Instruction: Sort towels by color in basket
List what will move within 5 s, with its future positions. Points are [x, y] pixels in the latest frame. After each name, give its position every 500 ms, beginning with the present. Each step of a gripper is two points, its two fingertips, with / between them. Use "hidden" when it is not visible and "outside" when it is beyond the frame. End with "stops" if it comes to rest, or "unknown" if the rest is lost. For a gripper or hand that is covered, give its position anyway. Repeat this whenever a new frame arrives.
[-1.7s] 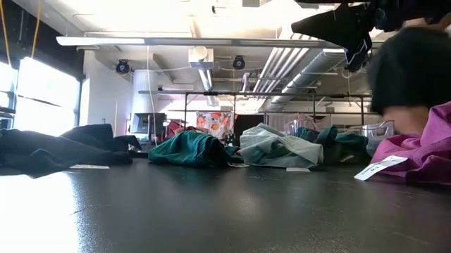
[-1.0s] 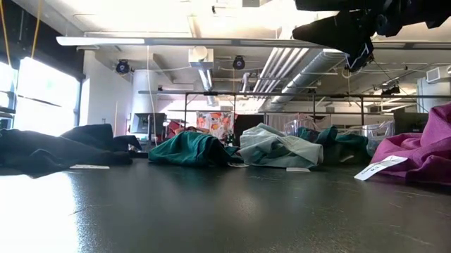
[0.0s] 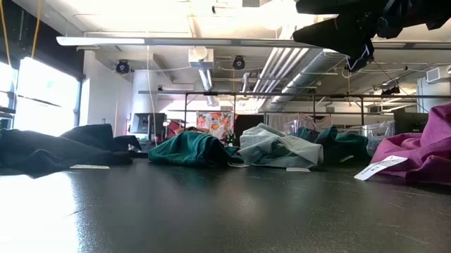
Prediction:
right gripper: [293, 36]/[296, 8] [293, 36]/[296, 8] [293, 37]/[296, 9] [293, 37]/[296, 9] [293, 38]/[296, 9] [293, 40]/[297, 11] [294, 43]/[297, 14] [294, 43]/[297, 14] [294, 43]/[297, 14] [294, 43]/[297, 14] [302, 46]/[305, 18]

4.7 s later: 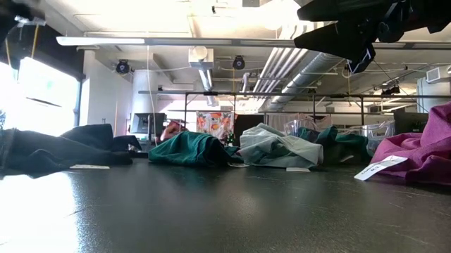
magenta towel: [424, 150] [424, 150] [424, 150] [424, 152] [416, 159] [378, 156] [302, 130] [294, 123] [291, 112] [250, 110] [216, 114]
left gripper: outside outside outside [208, 59]/[211, 45] [205, 58]/[208, 46] [196, 52]/[199, 46] outside [276, 57]/[269, 38] [274, 90]/[258, 61] [240, 98]/[225, 72] [213, 98]/[204, 81]
right gripper: [294, 43]/[297, 14] [308, 47]/[310, 20] [322, 52]/[322, 26] [356, 74]/[356, 52] [436, 150]/[441, 146] [369, 150]/[381, 151] [266, 79]/[264, 74] [257, 55]/[255, 49] [259, 32]/[259, 21] [286, 53]/[289, 30] [307, 121]/[302, 107]

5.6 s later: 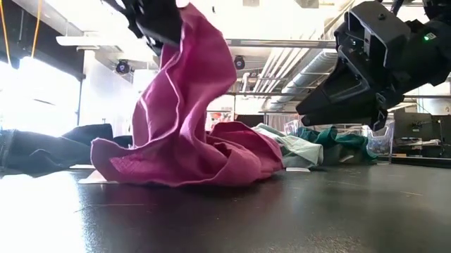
magenta towel: [187, 125] [183, 133] [179, 141] [176, 148] [177, 150] [180, 160] [180, 47] [89, 48] [5, 69] hidden hidden
left gripper: [180, 48]/[185, 39] [189, 55]/[194, 48] [194, 77]/[200, 72] [199, 112]/[209, 106] [223, 99]/[230, 94] [194, 160]/[223, 149] outside outside outside outside outside

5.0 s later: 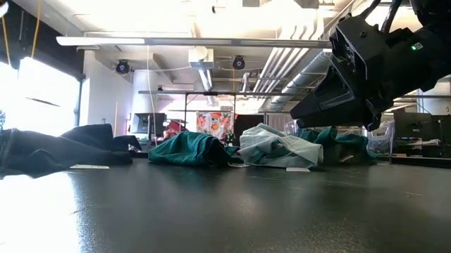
magenta towel: hidden [10, 123] [15, 121] [17, 120] [13, 123] [20, 119] [17, 123] [13, 127] [13, 127] [14, 125] [15, 123]
clear plastic basket: [5, 142] [20, 141] [22, 140] [24, 139] [22, 140] [30, 139] [32, 139] stops
dark gray towel: [54, 153] [60, 153] [61, 153] [62, 153] [63, 153] [67, 153] stops
right gripper: [297, 124]/[290, 113] [297, 124]/[290, 113] [297, 124]/[290, 113] [298, 125]/[290, 113] [298, 125]/[290, 115] [298, 125]/[290, 115] [298, 125]/[290, 115] [299, 126]/[290, 115] [300, 130]/[291, 119] [301, 137]/[292, 126] [296, 140]/[288, 131]

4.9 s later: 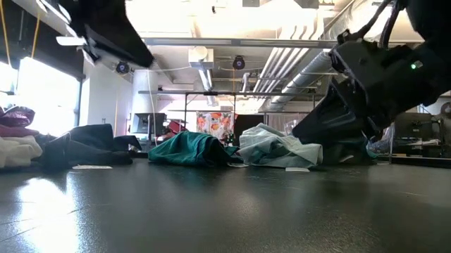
pale mint green towel: [278, 148] [278, 148] [278, 148] [278, 144] [268, 119] [258, 95] [255, 80] [260, 71] [262, 70] [261, 71] [229, 68]
left gripper: [149, 67]/[154, 58] [181, 73]/[185, 65] [198, 80]/[202, 76] [212, 81]/[215, 76] [216, 63]/[218, 57] [220, 44]/[222, 38] [246, 44]/[248, 33] [249, 48]/[247, 35] [252, 49]/[248, 39] [249, 53]/[246, 46] [246, 57]/[243, 51]
right gripper: [302, 142]/[292, 131] [276, 133]/[271, 128] [267, 134]/[264, 130] [262, 145]/[267, 140] [258, 111]/[261, 106] [253, 78]/[255, 73] [253, 59]/[254, 55] [253, 48]/[253, 44] [252, 45]/[252, 40] [251, 42]/[250, 37] [253, 42]/[252, 35]

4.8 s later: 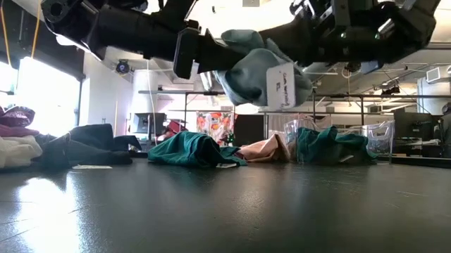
pale mint green towel: [261, 72] [180, 60] [100, 48] [20, 37] [7, 85] hidden hidden [1, 103] hidden [2, 103] [4, 104]
right gripper: [249, 41]/[248, 34] [258, 45]/[259, 37] [266, 49]/[270, 40] [274, 53]/[281, 42] stops

